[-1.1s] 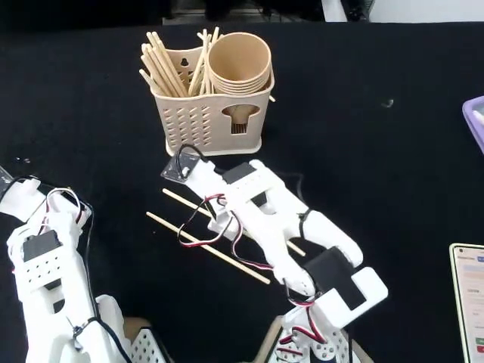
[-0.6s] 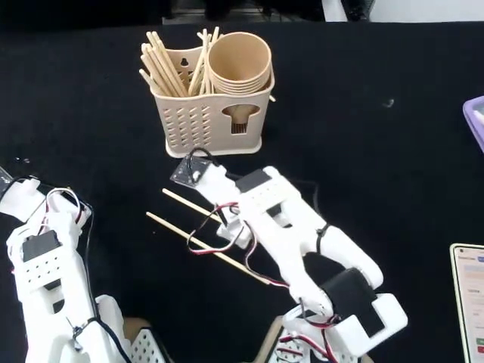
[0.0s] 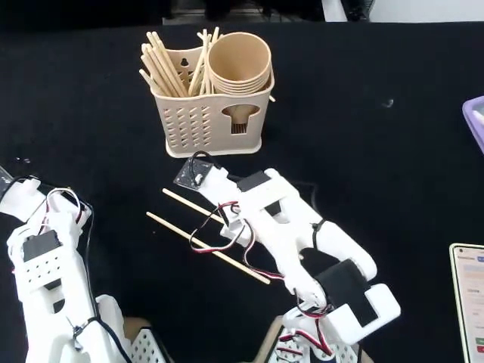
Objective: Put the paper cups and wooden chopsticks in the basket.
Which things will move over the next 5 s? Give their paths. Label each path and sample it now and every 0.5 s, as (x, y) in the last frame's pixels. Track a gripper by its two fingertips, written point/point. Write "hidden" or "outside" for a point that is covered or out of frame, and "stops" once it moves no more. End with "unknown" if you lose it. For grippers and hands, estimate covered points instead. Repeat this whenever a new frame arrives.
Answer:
wooden chopstick: (225, 222) (221, 213) (166, 157) (165, 69) (175, 52) (189, 71) stops
wooden chopstick: (244, 222) (237, 218) (191, 166) (174, 75) (174, 57) (181, 75) stops
wooden chopstick: (208, 248) (208, 248) (208, 248) (208, 248) (208, 248) (208, 248) (208, 248) (208, 248) (200, 225) (179, 124) (169, 61)
right gripper: (236, 228)/(242, 220) (226, 216)/(232, 209) (186, 169)/(193, 162) (165, 75)/(177, 66) (161, 36)/(181, 23) (172, 84)/(199, 66) (191, 192)/(214, 173) (206, 248)/(217, 234) (202, 235)/(207, 228) (180, 136)/(187, 131) (177, 82)/(189, 77)

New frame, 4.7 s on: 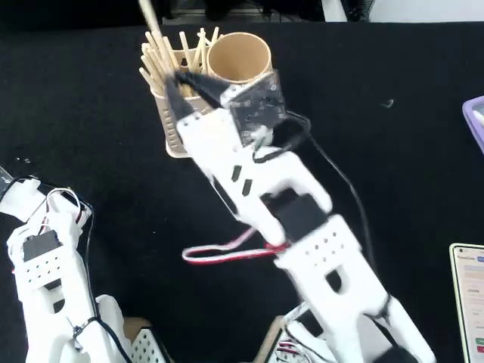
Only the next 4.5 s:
wooden chopstick: (165, 57) (172, 64) (178, 71) (182, 76) stops
left gripper: (50, 232)/(57, 226) (50, 232)/(58, 226) (50, 232)/(58, 226) (61, 226)/(69, 221) (88, 224)/(97, 221) (101, 240)/(110, 239) (104, 248)/(113, 247) stops
right gripper: (168, 76)/(176, 72) (183, 87)/(197, 81) (198, 97)/(218, 90) (238, 142)/(250, 139) (266, 193)/(276, 190) (276, 214)/(285, 211) (289, 234)/(297, 232) (296, 237)/(304, 235) stops

